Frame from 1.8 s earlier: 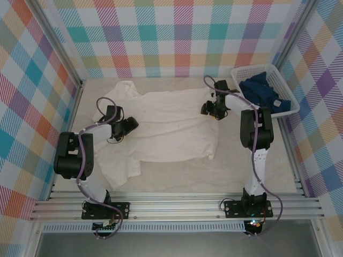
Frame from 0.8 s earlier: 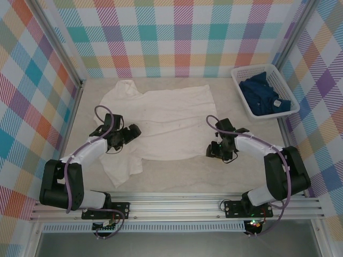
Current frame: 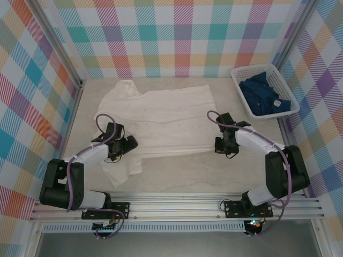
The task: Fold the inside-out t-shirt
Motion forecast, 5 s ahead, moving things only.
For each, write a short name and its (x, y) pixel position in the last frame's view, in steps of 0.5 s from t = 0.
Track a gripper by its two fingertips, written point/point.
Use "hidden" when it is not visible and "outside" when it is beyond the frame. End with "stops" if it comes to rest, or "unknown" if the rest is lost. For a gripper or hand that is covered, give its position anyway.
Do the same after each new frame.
white t-shirt: (152, 127) (153, 128) (153, 128) (154, 128) (160, 126) (161, 125) (161, 125) (162, 120) stops
robot's left gripper: (119, 153)/(133, 145) (118, 154)/(133, 145) (117, 155)/(132, 146) (120, 155)/(135, 147) (130, 149)/(145, 143) (120, 122)/(134, 113) (118, 108)/(129, 98) (125, 94)/(136, 85) (124, 98)/(136, 89) (126, 125)/(139, 115) (124, 136)/(137, 126)
robot's right gripper: (222, 152)/(223, 152) (228, 150)/(232, 150) (212, 147)/(219, 148) (207, 143)/(213, 145) (219, 138)/(226, 140) (203, 111)/(211, 113) (201, 100)/(207, 104) (207, 93)/(212, 97) (208, 100)/(216, 104) (231, 141)/(237, 144) (229, 142)/(235, 145)

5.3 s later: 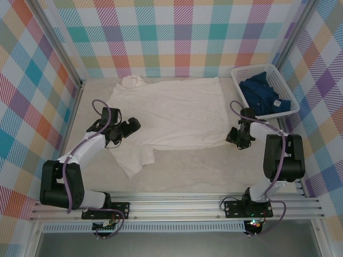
white t-shirt: (163, 119) (163, 119) (163, 119) (163, 119) (163, 119) (162, 121) (164, 123) (166, 118) (167, 114) stops
robot's left gripper: (123, 136)/(137, 126) (119, 140)/(134, 130) (116, 166)/(131, 159) (124, 176)/(133, 172) (126, 177)/(131, 175) (128, 176)/(128, 176) (120, 170)/(121, 169) (115, 138)/(115, 138) (121, 116)/(121, 116) (117, 116)/(117, 116) (117, 114)/(117, 114)
robot's right gripper: (229, 141)/(234, 144) (231, 142)/(233, 143) (231, 140)/(231, 140) (230, 140)/(230, 140) (230, 140)/(230, 140) (231, 143)/(231, 143) (233, 151)/(233, 151) (234, 138)/(234, 138) (231, 124)/(231, 125) (229, 118)/(229, 118) (228, 116)/(228, 116)

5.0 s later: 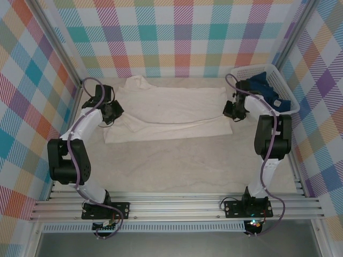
white t-shirt: (166, 112) (166, 112) (166, 111) (166, 111) (166, 110) (166, 110) (167, 109) (167, 109) (168, 115) (169, 125) (169, 126)
robot's left gripper: (117, 114)/(117, 114) (119, 113)/(120, 113) (123, 109)/(123, 109) (121, 107)/(121, 107) (121, 107)/(121, 107) (121, 105)/(121, 105) (122, 105)/(125, 103) (114, 119)/(122, 111) (118, 132)/(126, 125) (118, 152)/(126, 145) (133, 140)/(141, 135)
robot's right gripper: (228, 116)/(228, 116) (224, 113)/(225, 113) (218, 113)/(223, 114) (219, 112)/(226, 113) (223, 113)/(223, 114) (228, 112)/(228, 112) (223, 109)/(229, 110) (214, 116)/(221, 117) (224, 127)/(230, 129) (230, 144)/(237, 146) (222, 134)/(229, 135)

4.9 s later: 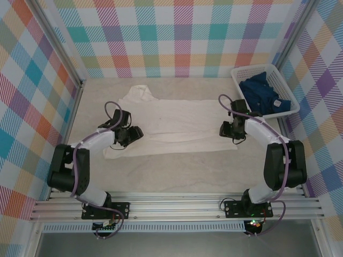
white t-shirt: (169, 126) (169, 126) (169, 126) (169, 126) (170, 133) (170, 139) stops
robot's left gripper: (132, 140)/(140, 135) (140, 129)/(141, 128) (148, 119)/(151, 119) (131, 127)/(140, 124) (122, 150)/(130, 145) (117, 129)/(128, 122) (137, 106)/(147, 101) (151, 101)/(158, 97) (164, 93)/(171, 90) (132, 97)/(140, 93) (134, 95)/(140, 92)
robot's right gripper: (223, 134)/(230, 135) (221, 134)/(228, 135) (221, 135)/(227, 136) (217, 135)/(224, 136) (220, 145)/(226, 147) (220, 125)/(228, 127) (212, 116)/(220, 118) (212, 117)/(219, 120) (211, 118)/(219, 121) (210, 121)/(217, 123) (209, 121)/(216, 124)

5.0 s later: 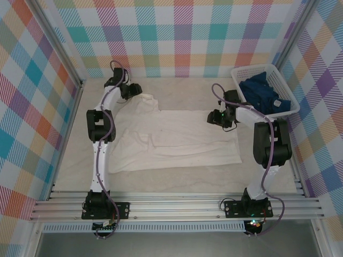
white t-shirt: (171, 138) (171, 138) (171, 138) (170, 138) (170, 137) (170, 137) (169, 136) (169, 138) (169, 142) (170, 144) (170, 145)
robot's left gripper: (133, 95)/(140, 92) (139, 96)/(142, 95) (139, 94)/(139, 94) (137, 92)/(137, 92) (137, 92)/(137, 92) (137, 92)/(137, 92) (134, 84)/(135, 84) (130, 93)/(130, 92) (124, 106)/(124, 106) (120, 106)/(120, 106) (120, 117)/(120, 117)
robot's right gripper: (209, 121)/(216, 124) (208, 124)/(215, 126) (210, 120)/(217, 122) (223, 105)/(231, 106) (224, 110)/(232, 111) (227, 110)/(229, 111) (227, 110)/(228, 110) (228, 119)/(229, 119) (230, 127)/(230, 127) (231, 126)/(232, 126) (231, 134)/(233, 134)

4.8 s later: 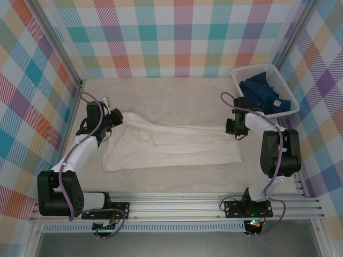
robot's left gripper: (119, 114)/(119, 114) (121, 121)/(121, 121) (120, 147)/(126, 143) (130, 126)/(139, 123) (139, 129)/(143, 129) (147, 138)/(147, 138) (140, 149)/(148, 148) (120, 154)/(130, 150) (126, 153)/(129, 151) (123, 151)/(123, 151) (117, 157)/(125, 154)
robot's right gripper: (231, 132)/(233, 132) (231, 134)/(233, 135) (227, 130)/(235, 132) (220, 130)/(227, 131) (219, 129)/(226, 130) (218, 129)/(224, 131) (213, 130)/(220, 131) (161, 145)/(168, 144) (156, 150)/(159, 150) (157, 151)/(157, 151) (159, 154)/(162, 154)

